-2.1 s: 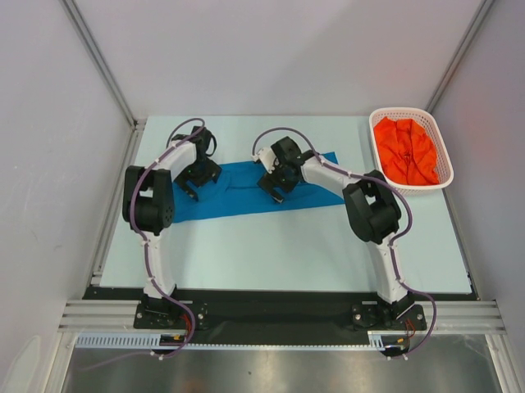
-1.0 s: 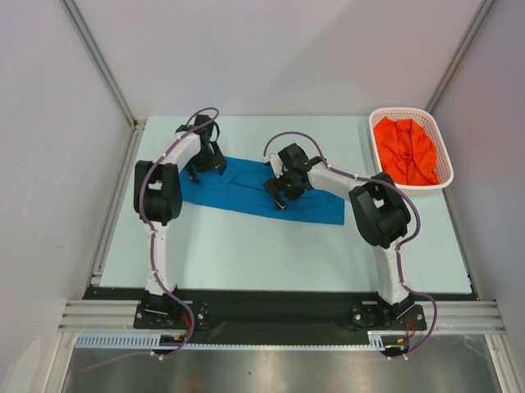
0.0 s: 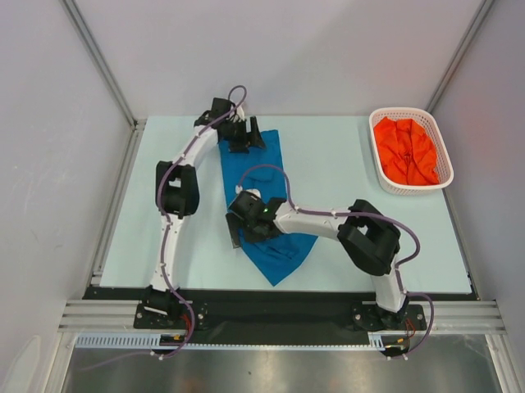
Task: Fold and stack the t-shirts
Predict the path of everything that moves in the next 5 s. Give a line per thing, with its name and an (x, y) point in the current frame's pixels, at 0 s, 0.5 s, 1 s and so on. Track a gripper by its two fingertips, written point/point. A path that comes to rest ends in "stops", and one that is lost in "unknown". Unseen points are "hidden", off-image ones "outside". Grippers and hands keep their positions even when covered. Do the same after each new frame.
robot's left gripper: (249, 151)/(265, 147) (219, 120)/(240, 114) (202, 224)/(224, 222) (197, 235)/(219, 233) (201, 261)/(223, 259) (227, 292)/(243, 286) (229, 299)/(241, 291) (238, 297)/(247, 290) (242, 295)/(244, 294) (241, 294)/(241, 294) (239, 295)/(239, 295)
robot's right gripper: (237, 244)/(263, 237) (282, 219)/(302, 215) (299, 235)/(305, 234) (299, 258)/(299, 258) (276, 273)/(290, 273) (308, 269)/(324, 272) (308, 273)/(323, 275) (309, 274)/(323, 276) (308, 277)/(321, 279) (302, 274)/(314, 278) (298, 277)/(306, 279)

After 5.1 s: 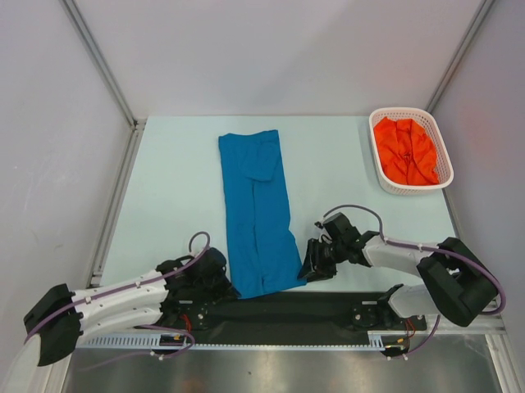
blue t-shirt: (259, 215) (259, 218) (258, 218) (257, 198) (257, 193) (257, 190) stops
robot's left gripper: (239, 295)/(239, 295) (234, 292)/(234, 292) (226, 289)/(226, 289) (225, 235)/(225, 235) (231, 210)/(231, 210) (229, 201)/(229, 201) (229, 197)/(229, 197) (225, 195)/(232, 193) (218, 193)/(226, 191) (225, 192)/(238, 190) (220, 191)/(233, 191)
robot's right gripper: (298, 278)/(305, 280) (300, 290)/(300, 290) (293, 287)/(293, 287) (288, 230)/(288, 230) (287, 206)/(287, 206) (287, 199)/(287, 199) (286, 195)/(286, 195) (285, 192)/(289, 193) (281, 198)/(293, 199) (283, 192)/(295, 193) (284, 194)/(294, 195)

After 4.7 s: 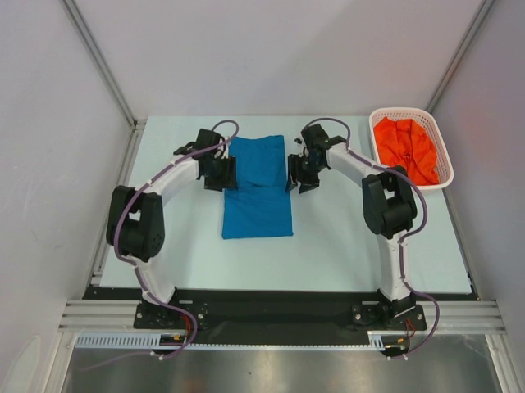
robot's left gripper: (223, 190)/(236, 189) (224, 186)/(233, 186) (226, 188)/(233, 188) (227, 183)/(227, 183) (212, 186)/(230, 184) (209, 237)/(230, 232) (218, 244)/(233, 236) (219, 239)/(231, 231) (204, 237)/(224, 228) (200, 216)/(226, 218) (192, 213)/(214, 215)
robot's right gripper: (287, 191)/(299, 192) (284, 191)/(291, 192) (282, 186)/(286, 186) (283, 182)/(283, 182) (293, 190)/(299, 191) (283, 225)/(299, 230) (283, 229)/(295, 235) (285, 227)/(295, 233) (290, 231)/(311, 230) (285, 256)/(296, 232) (296, 253)/(305, 229)

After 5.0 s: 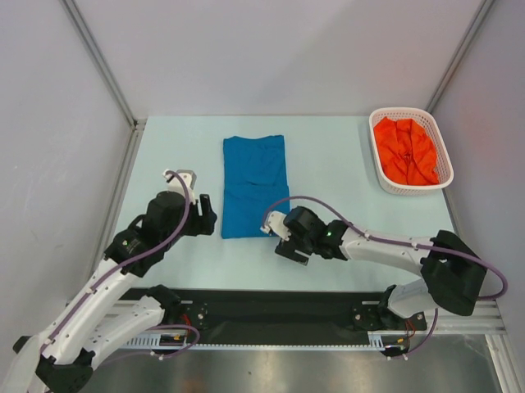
robot's left gripper: (193, 213)/(215, 215) (213, 238)/(228, 228) (227, 240)/(235, 225) (225, 242)/(232, 225) (223, 244)/(230, 226) (223, 245)/(229, 229) (224, 239)/(228, 231) (224, 235)/(224, 235) (219, 249)/(219, 249) (216, 223)/(216, 223) (218, 184)/(218, 184)
robot's right gripper: (296, 252)/(305, 228) (283, 225)/(308, 224) (294, 227)/(306, 243) (287, 222)/(296, 237) (285, 226)/(291, 234) (288, 232)/(289, 234) (289, 232)/(290, 233) (288, 231)/(289, 232) (285, 239)/(286, 239) (287, 221)/(287, 221) (281, 176)/(281, 176)

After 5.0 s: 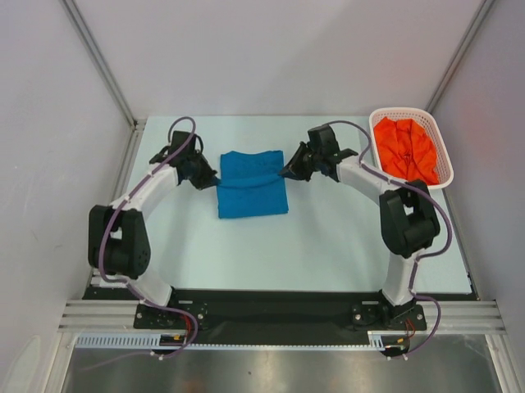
blue t-shirt: (252, 185) (252, 181) (253, 179) (253, 179) (251, 176) (251, 172) (252, 166) (252, 158) stops
robot's left gripper: (219, 182)/(219, 182) (222, 167)/(222, 167) (222, 160)/(222, 160) (223, 164)/(223, 164) (222, 157)/(222, 157) (223, 150)/(223, 150) (225, 144)/(225, 144) (224, 138)/(226, 135) (210, 136)/(224, 123) (214, 174)/(230, 165) (219, 181)/(230, 175)
robot's right gripper: (281, 174)/(281, 174) (280, 160)/(280, 161) (281, 158)/(282, 158) (279, 160)/(280, 160) (280, 159)/(280, 160) (279, 151)/(279, 151) (279, 139)/(279, 139) (278, 142)/(280, 145) (285, 131)/(294, 142) (282, 161)/(295, 168) (279, 172)/(291, 176)

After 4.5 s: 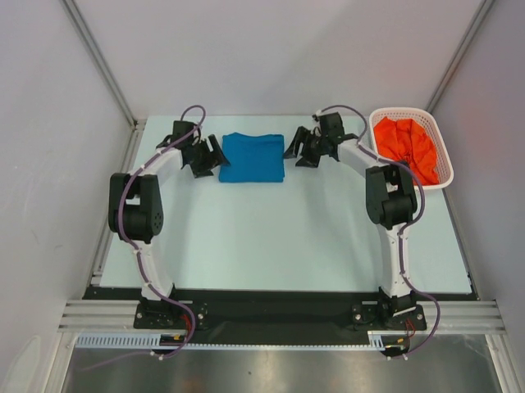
blue t-shirt: (252, 158) (252, 158) (252, 158) (252, 159) (256, 190) (258, 199) (258, 199) (258, 199) (258, 199) (257, 197) (257, 194)
robot's left gripper: (214, 173)/(230, 164) (219, 180)/(230, 174) (223, 182)/(231, 177) (225, 180)/(228, 179) (228, 217)/(230, 215) (209, 190)/(225, 182) (216, 176)/(227, 170) (223, 180)/(232, 176) (227, 178)/(230, 177) (228, 178)/(228, 178) (229, 165)/(229, 165)
robot's right gripper: (283, 158)/(296, 164) (279, 172)/(291, 177) (278, 174)/(286, 178) (278, 176)/(281, 177) (287, 206)/(288, 206) (283, 173)/(296, 177) (282, 172)/(292, 174) (282, 173)/(290, 174) (282, 175)/(286, 176) (284, 176)/(284, 176) (283, 163)/(283, 163)

